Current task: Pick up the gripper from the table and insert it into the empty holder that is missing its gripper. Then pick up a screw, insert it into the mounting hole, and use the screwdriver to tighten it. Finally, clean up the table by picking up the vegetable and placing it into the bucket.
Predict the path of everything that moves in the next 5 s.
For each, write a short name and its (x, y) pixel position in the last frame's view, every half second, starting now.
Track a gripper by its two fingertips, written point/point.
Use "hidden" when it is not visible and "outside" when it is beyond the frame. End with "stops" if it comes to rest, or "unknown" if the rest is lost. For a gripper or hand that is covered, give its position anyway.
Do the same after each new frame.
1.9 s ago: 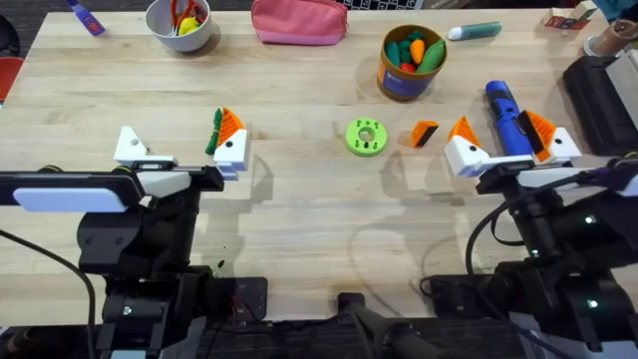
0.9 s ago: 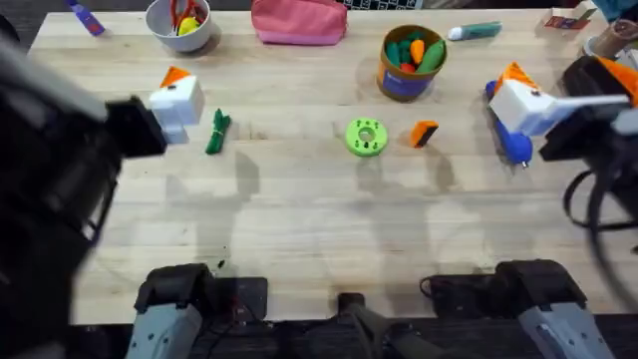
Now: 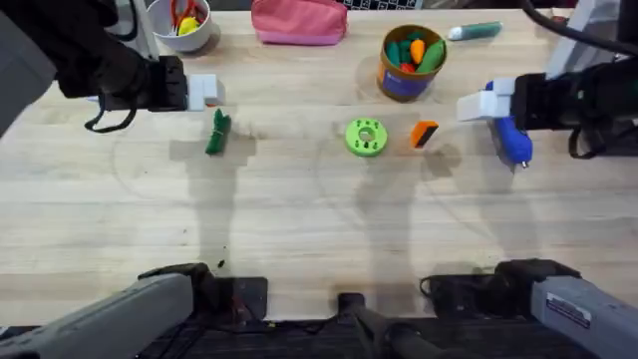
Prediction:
left gripper: (128, 96)/(219, 100) (146, 108)/(224, 130) (153, 108)/(224, 132) (152, 99)/(220, 126) (134, 72)/(208, 104) (134, 58)/(224, 88) (87, 80)/(207, 89) (24, 122)/(172, 96) (56, 97)/(190, 69) (126, 93)/(242, 97) (196, 109)/(292, 143)

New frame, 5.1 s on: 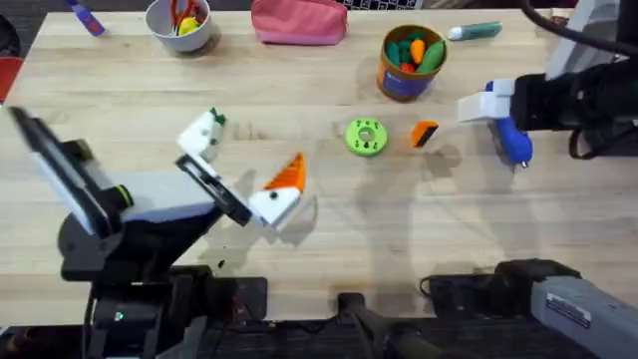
orange gripper finger with black pad: (424, 134) (424, 134) (424, 134) (424, 134) (424, 134) (424, 134) (424, 134) (424, 134) (424, 134) (424, 134) (428, 100)
left gripper: (210, 113)/(301, 153) (261, 141)/(329, 207) (270, 147)/(332, 222) (266, 145)/(330, 217) stops
right gripper: (467, 114)/(553, 116) (467, 114)/(553, 116) (467, 114)/(553, 116) (467, 114)/(553, 116) (467, 114)/(553, 116) (461, 116)/(547, 117) (441, 121)/(519, 123) (413, 128)/(469, 130) (407, 132)/(444, 134) (416, 134)/(434, 136) (424, 101)/(437, 106)

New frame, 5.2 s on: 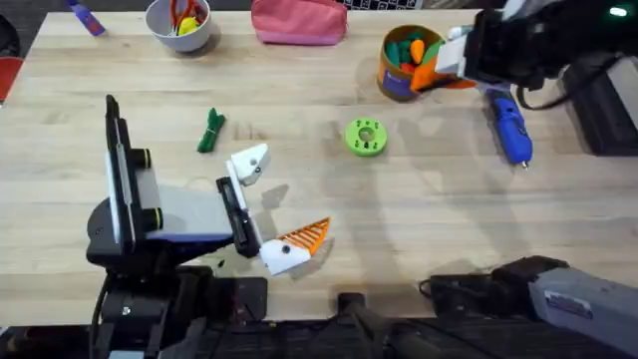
orange gripper finger with black pad: (431, 77) (371, 90) (338, 141) (328, 147) (318, 153) (305, 159) (294, 167) (290, 167) (286, 168) (278, 163) (271, 161)
left gripper: (266, 145)/(330, 217) (266, 145)/(330, 217) (266, 145)/(330, 217) (266, 145)/(330, 217) (266, 145)/(330, 217) (266, 145)/(330, 217) (266, 144)/(330, 217) (265, 144)/(329, 215) (264, 143)/(328, 213) (277, 147)/(329, 213) (291, 153)/(328, 211)
right gripper: (427, 78)/(441, 86) (375, 94)/(377, 99) (345, 142)/(348, 149) (335, 146)/(339, 154) (325, 150)/(329, 158) (314, 154)/(319, 164) (303, 162)/(309, 173) (299, 162)/(305, 173) (295, 162)/(301, 174) (285, 157)/(291, 169) (276, 155)/(282, 167)

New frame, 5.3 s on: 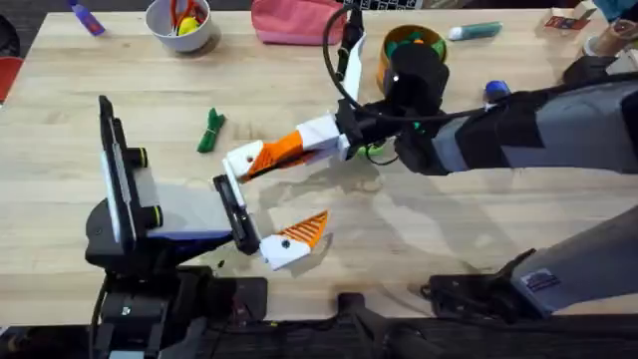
small black screw: hidden hidden hidden (366, 145) (366, 145) (366, 145) (366, 145) (366, 145) (366, 138) (365, 130) (362, 101)
right gripper: (271, 154)/(277, 166) (273, 147)/(286, 163) (275, 140)/(294, 160) (287, 130)/(314, 151) (340, 106)/(378, 119) (357, 131)/(412, 129) (359, 137)/(393, 136) (361, 144)/(374, 144) (363, 138)/(370, 138) (363, 128)/(369, 129) (360, 99)/(365, 100)

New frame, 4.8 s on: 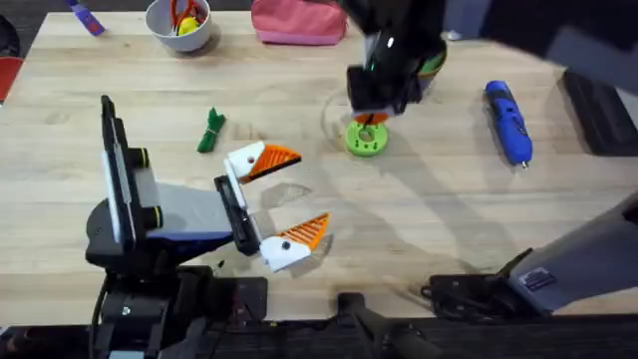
small black screw: (365, 126) (344, 80) hidden hidden hidden hidden hidden hidden hidden hidden hidden
right gripper: (364, 123)/(369, 124) (342, 76)/(347, 78) (273, 121)/(278, 124) (263, 137)/(268, 140) (254, 151)/(258, 154) (250, 154)/(254, 157) (249, 156)/(253, 159) (248, 157)/(252, 160) (248, 158)/(252, 161) (249, 148)/(249, 167) (249, 138)/(246, 173)

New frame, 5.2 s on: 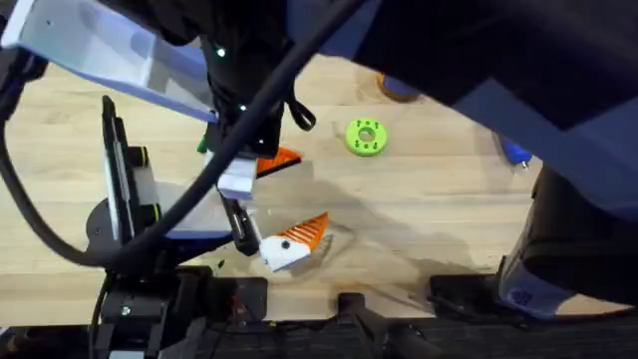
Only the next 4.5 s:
orange gripper finger with black pad: (268, 161) (268, 161) (268, 161) (268, 161) (269, 162) (279, 182) (281, 187) stops
small black screw: hidden (250, 160) (250, 160) (250, 160) (251, 160) (260, 182) (262, 187) stops
left gripper: (301, 159)/(328, 211) (302, 159)/(329, 212) (302, 159)/(329, 212) (302, 159)/(329, 212) (302, 159)/(328, 212) (311, 177)/(318, 190) (313, 182)/(315, 184) stops
right gripper: (249, 135)/(245, 176) (287, 93)/(273, 133) (376, 92)/(359, 121) (414, 92)/(401, 116) (419, 94)/(407, 117) (441, 118)/(496, 119) (489, 101)/(561, 113) (505, 98)/(570, 111) (491, 102)/(547, 102) (478, 116)/(523, 112)

